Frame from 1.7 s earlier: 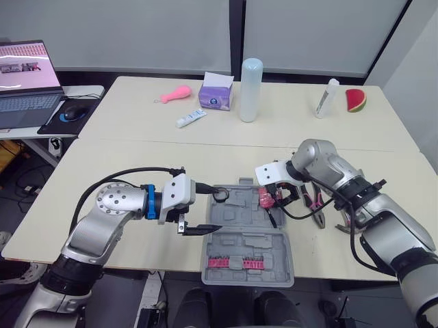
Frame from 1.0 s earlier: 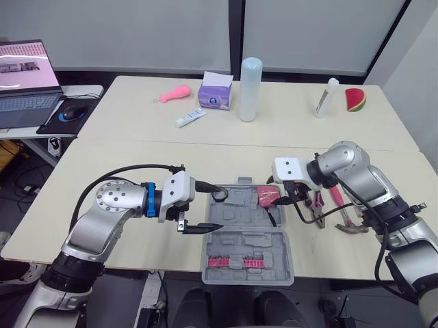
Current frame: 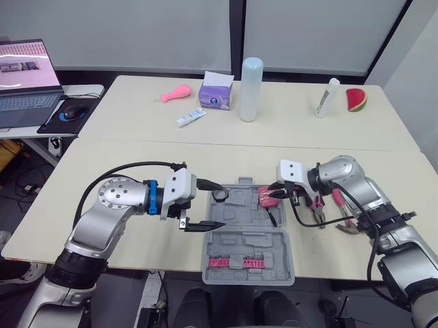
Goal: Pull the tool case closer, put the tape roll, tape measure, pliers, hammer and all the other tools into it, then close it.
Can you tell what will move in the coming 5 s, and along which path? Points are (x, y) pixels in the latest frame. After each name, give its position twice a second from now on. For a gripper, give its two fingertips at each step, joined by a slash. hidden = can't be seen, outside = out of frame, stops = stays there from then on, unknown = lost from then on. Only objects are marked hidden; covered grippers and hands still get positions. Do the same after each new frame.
left gripper: (224, 188)/(226, 224) (225, 187)/(226, 223) (224, 187)/(225, 223) (217, 182)/(220, 216) (191, 184)/(200, 213) (153, 191)/(170, 211) (130, 207)/(153, 222) (131, 207)/(153, 224) (165, 203)/(177, 230) (207, 200)/(206, 238) (225, 194)/(221, 235)
right gripper: (268, 195)/(267, 189) (270, 195)/(270, 189) (272, 197)/(272, 190) (265, 187)/(265, 181) (288, 187)/(291, 182) (333, 196)/(340, 191) (366, 231)/(390, 227) (367, 246)/(401, 238) (343, 237)/(376, 230) (314, 224)/(344, 219) (307, 216)/(330, 215)

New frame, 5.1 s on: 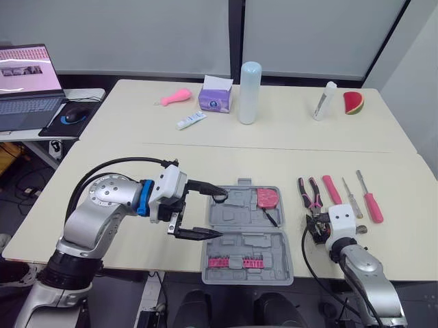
pink and black pliers: (314, 202) (313, 202) (306, 186) (282, 195) (258, 204) (238, 212) stops
left gripper: (227, 193)/(223, 234) (231, 190)/(229, 230) (213, 181)/(215, 218) (206, 186)/(206, 223) (198, 192)/(197, 227) (193, 196)/(191, 231) (196, 194)/(194, 230) (197, 194)/(195, 229) (197, 194)/(195, 229) (188, 202)/(190, 229) (188, 220)/(190, 229)
right gripper: (307, 215)/(328, 214) (313, 216)/(322, 215) (310, 201)/(318, 196) (289, 206)/(295, 201) (268, 211)/(271, 205) (250, 216)/(251, 206) (246, 217)/(243, 195) (235, 218)/(234, 203) (229, 218)/(230, 212) (259, 222)/(260, 219) (292, 232)/(293, 230)

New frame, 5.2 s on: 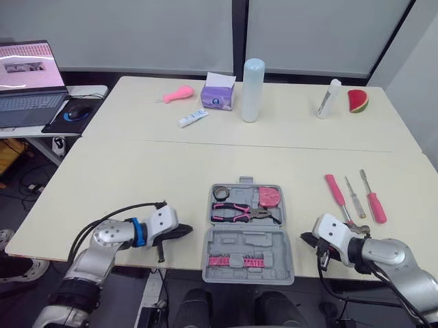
grey tool case: (248, 234) (248, 234) (248, 231) (249, 224) (250, 215) (250, 209) stops
pink tape measure: (269, 197) (270, 198) (271, 196) (272, 191) (273, 184) (272, 179) stops
pink and black pliers: (239, 213) (240, 213) (241, 210) (242, 203) (244, 196) (244, 191) stops
black tape roll: (220, 194) (222, 193) (223, 190) (225, 184) (227, 177) stops
left gripper: (192, 228)/(192, 230) (206, 225)/(206, 227) (215, 220)/(215, 222) (218, 213)/(218, 215) (219, 205)/(219, 207) (220, 199)/(220, 201) (220, 200)/(220, 202) (209, 201)/(209, 204) (168, 201)/(169, 203) (127, 212)/(144, 218) (132, 210)/(156, 223)
right gripper: (300, 237)/(301, 234) (288, 232)/(288, 230) (280, 226)/(281, 224) (280, 220)/(281, 218) (280, 212)/(281, 210) (280, 206)/(281, 204) (280, 206)/(281, 204) (296, 205)/(297, 202) (362, 208)/(365, 206) (404, 233)/(422, 233) (390, 232)/(421, 228)

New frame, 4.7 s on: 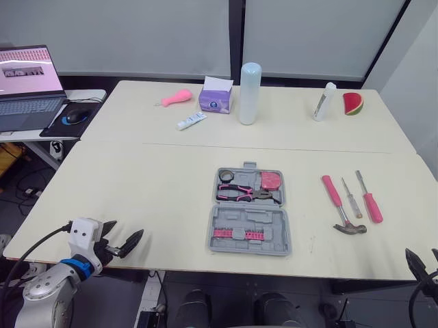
clear tester screwdriver: (355, 200) (355, 200) (355, 200) (355, 200) (355, 200) (355, 200) (355, 200) (352, 201) (337, 208) (322, 215) (310, 221)
left gripper: (117, 221)/(144, 229) (142, 202)/(164, 219) (191, 181)/(204, 208) (234, 170)/(243, 204) (247, 170)/(256, 204) (253, 167)/(263, 201) (258, 164)/(267, 198) (257, 166)/(266, 200) (251, 174)/(256, 210) (244, 183)/(246, 220) (238, 189)/(237, 227)
right gripper: (406, 248)/(433, 249) (380, 221)/(414, 214) (355, 205)/(386, 195) (343, 196)/(367, 189) (342, 195)/(363, 193) (344, 197)/(361, 195) (343, 196)/(358, 195) (344, 198)/(354, 197) (330, 207)/(339, 205) (316, 215)/(324, 213) (305, 219)/(315, 217)

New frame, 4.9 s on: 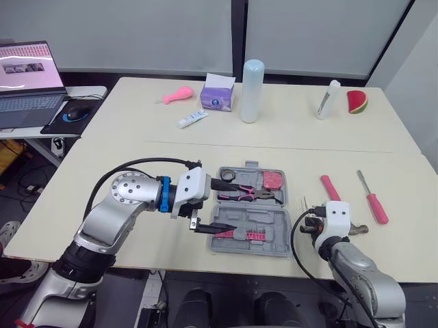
clear tester screwdriver: (310, 221) (309, 222) (308, 223) (308, 223) (308, 223) (308, 223) (311, 224) (323, 234) (324, 230) (320, 216) (320, 218)
left gripper: (239, 189)/(237, 228) (234, 189)/(234, 226) (231, 189)/(231, 227) (233, 195)/(232, 233) (235, 199)/(233, 238) (234, 198)/(234, 236) (237, 197)/(237, 233) (239, 194)/(241, 232) (243, 193)/(244, 232) stops
right gripper: (305, 221)/(313, 219) (302, 210)/(323, 206) (300, 203)/(330, 198) (299, 210)/(324, 208) (299, 215)/(318, 216) (303, 216)/(313, 216) (308, 217)/(314, 217) (322, 235)/(327, 232) (323, 236)/(327, 232) (318, 221)/(321, 217) (319, 222)/(324, 220)

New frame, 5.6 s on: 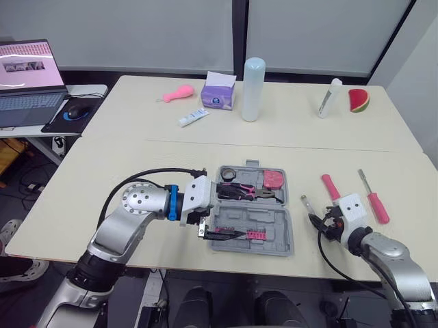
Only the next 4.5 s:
clear tester screwdriver: (315, 216) (316, 215) (297, 208) (273, 207) (246, 210) (240, 210) stops
left gripper: (246, 194)/(246, 234) (244, 195)/(244, 234) (207, 195)/(208, 229) (194, 198)/(195, 231) (197, 203)/(198, 237) (197, 204)/(198, 238) (198, 204)/(199, 238) (199, 203)/(200, 237) (186, 195)/(193, 225) (163, 181)/(180, 204)
right gripper: (308, 214)/(327, 208) (312, 216)/(319, 212) (295, 211)/(298, 206) (272, 210)/(274, 205) (246, 212)/(248, 207) (241, 213)/(242, 208) (243, 209)/(244, 202) (241, 209)/(242, 205) (264, 197)/(265, 195) (302, 178)/(304, 175)

